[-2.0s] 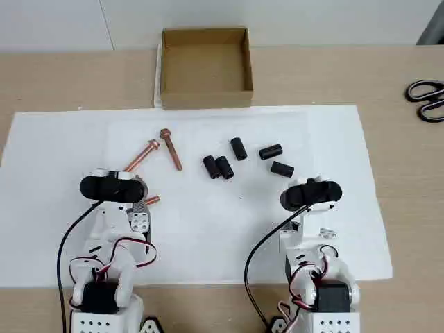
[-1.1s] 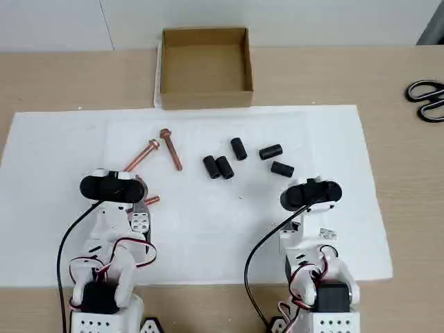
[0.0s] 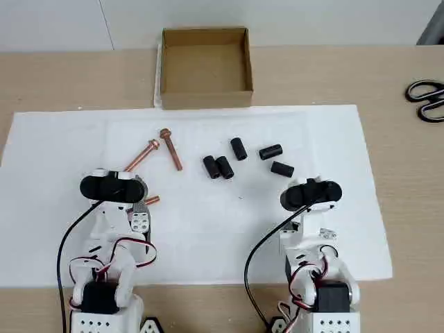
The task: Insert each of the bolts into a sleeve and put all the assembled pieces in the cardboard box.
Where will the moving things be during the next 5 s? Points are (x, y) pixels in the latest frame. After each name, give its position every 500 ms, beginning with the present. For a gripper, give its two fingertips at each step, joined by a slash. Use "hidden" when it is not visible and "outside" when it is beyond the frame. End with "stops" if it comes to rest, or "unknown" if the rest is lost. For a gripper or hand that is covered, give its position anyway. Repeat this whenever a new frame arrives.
left gripper: (135, 177)/(139, 178) (135, 177)/(139, 178) (135, 177)/(139, 178) (135, 177)/(139, 178) (135, 177)/(139, 178) (135, 177)/(139, 178) (141, 180)/(145, 181) (147, 183)/(152, 184) (142, 179)/(147, 180) (132, 151)/(137, 153) (148, 151)/(153, 152)
right gripper: (296, 185)/(300, 184) (296, 185)/(300, 184) (296, 185)/(300, 184) (296, 185)/(300, 184) (291, 186)/(295, 185) (284, 188)/(288, 186) (293, 191)/(298, 190) (312, 192)/(317, 191) (320, 182)/(325, 181) (305, 202)/(311, 200) (303, 207)/(309, 206)

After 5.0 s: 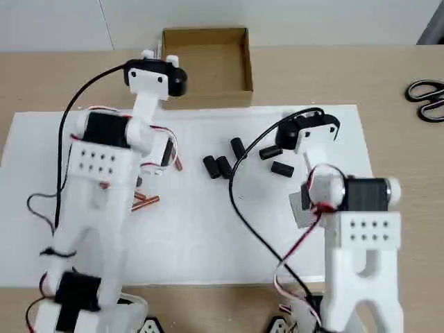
left gripper: (148, 151)/(153, 152) (147, 154)/(152, 156) (145, 158)/(150, 160) (142, 159)/(147, 161) (137, 158)/(143, 161) (133, 157)/(139, 161) (135, 140)/(152, 151) (145, 142)/(163, 154) (147, 139)/(165, 150) (139, 141)/(157, 153) (137, 147)/(154, 159)

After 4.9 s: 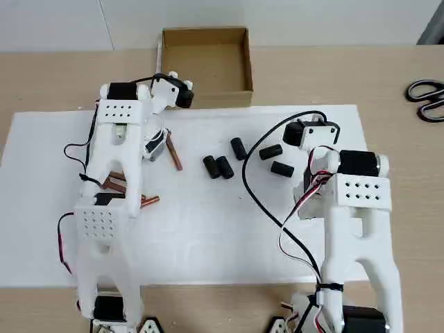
copper bolt: hidden (142, 156) (142, 156) hidden hidden hidden (123, 114) (120, 126) (124, 143) (126, 144) (127, 145)
left gripper: (137, 148)/(154, 160) (135, 144)/(153, 156) (136, 151)/(153, 164) (139, 151)/(152, 160) (140, 142)/(147, 147) (131, 108)/(138, 111) (120, 107)/(128, 108) (116, 119)/(125, 119) (121, 135)/(130, 136) stops
right gripper: (303, 207)/(309, 205) (303, 207)/(309, 205) (303, 207)/(309, 205) (303, 207)/(309, 205) (303, 207)/(309, 205) (299, 205)/(304, 204) (277, 192)/(283, 191) (254, 166)/(266, 163) (244, 158)/(262, 152) (241, 152)/(260, 147) (236, 149)/(255, 143)

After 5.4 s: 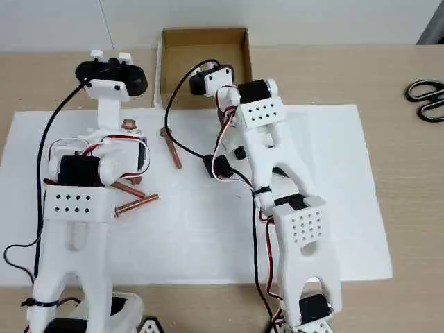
copper bolt: (128, 145) (128, 147) (129, 149) (130, 151) (129, 148) (129, 142) (126, 132) (124, 136) (131, 147) (152, 163) (183, 180)
black sleeve: (239, 148) (239, 148) (239, 148) (239, 148) (239, 146) hidden (267, 160) (278, 177) (256, 191) (229, 208) (216, 224)
left gripper: (124, 137)/(133, 138) (125, 140)/(134, 141) (126, 142)/(135, 143) (126, 144)/(135, 145) (126, 141)/(135, 142) (125, 133)/(134, 134) (121, 122)/(131, 123) (113, 125)/(126, 124) (119, 136)/(131, 132) (141, 154)/(152, 148) (173, 171)/(186, 165)
right gripper: (228, 148)/(248, 141) (229, 149)/(248, 143) (231, 151)/(248, 145) (232, 153)/(248, 147) (233, 150)/(246, 145) (241, 146)/(254, 141) (257, 160)/(271, 154) (270, 183)/(286, 178) (246, 196)/(264, 190) (219, 212)/(237, 205) (205, 229)/(225, 217)

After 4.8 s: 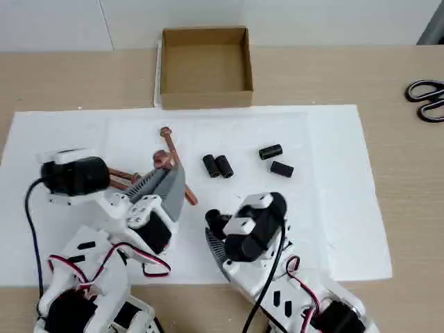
copper bolt: (176, 178) (193, 182) (193, 184) (194, 188) (202, 201) (206, 216) (210, 218) (215, 220) (214, 222) (217, 220) (225, 186)
black sleeve: (218, 223) (214, 225) (215, 224) (216, 223) (216, 223) (214, 228) (216, 227) (216, 225) (216, 225) (219, 223) (226, 189)
left gripper: (166, 169)/(178, 163) (185, 174)/(198, 167) (185, 176)/(197, 170) (186, 180)/(199, 175) (195, 194)/(208, 191) (200, 207)/(214, 206) (203, 207)/(220, 211) (206, 206)/(225, 219) (200, 199)/(233, 211) (171, 159)/(207, 163) (162, 140)/(196, 140)
right gripper: (207, 228)/(226, 217) (203, 231)/(222, 217) (203, 228)/(222, 214) (203, 225)/(222, 211) (204, 225)/(223, 211) (206, 230)/(223, 214) (207, 229)/(224, 214) (207, 228)/(225, 214) (206, 227)/(224, 212) (207, 223)/(226, 210) (216, 191)/(234, 181)

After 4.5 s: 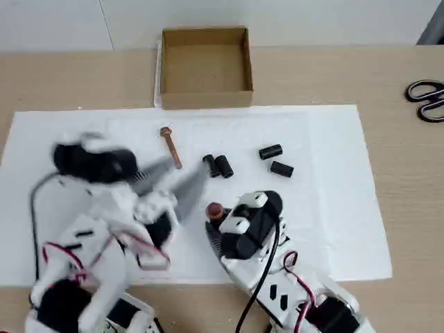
copper bolt: (217, 220) (225, 186) (233, 152) (241, 119) (223, 79) (219, 62) (219, 69) hidden hidden (222, 78) (222, 78)
black sleeve: (219, 223) (226, 189) (234, 156) (241, 123) (223, 83) (220, 67) (220, 71) hidden hidden (223, 86) (223, 86)
left gripper: (171, 159)/(207, 163) (162, 140)/(196, 140) (153, 121)/(184, 117) (144, 102)/(172, 94) (148, 117)/(170, 112) (158, 132)/(166, 130) (158, 132)/(166, 130) (158, 132)/(166, 130) (157, 133)/(165, 131) (153, 143)/(160, 142) (151, 160)/(159, 160)
right gripper: (207, 223)/(226, 210) (216, 191)/(234, 181) (225, 159)/(241, 151) (234, 127)/(249, 122) (216, 87)/(231, 82) (213, 71)/(227, 67) (214, 76)/(227, 71) (213, 74)/(234, 67) (214, 78)/(241, 70) (228, 106)/(253, 99) (251, 139)/(274, 133)

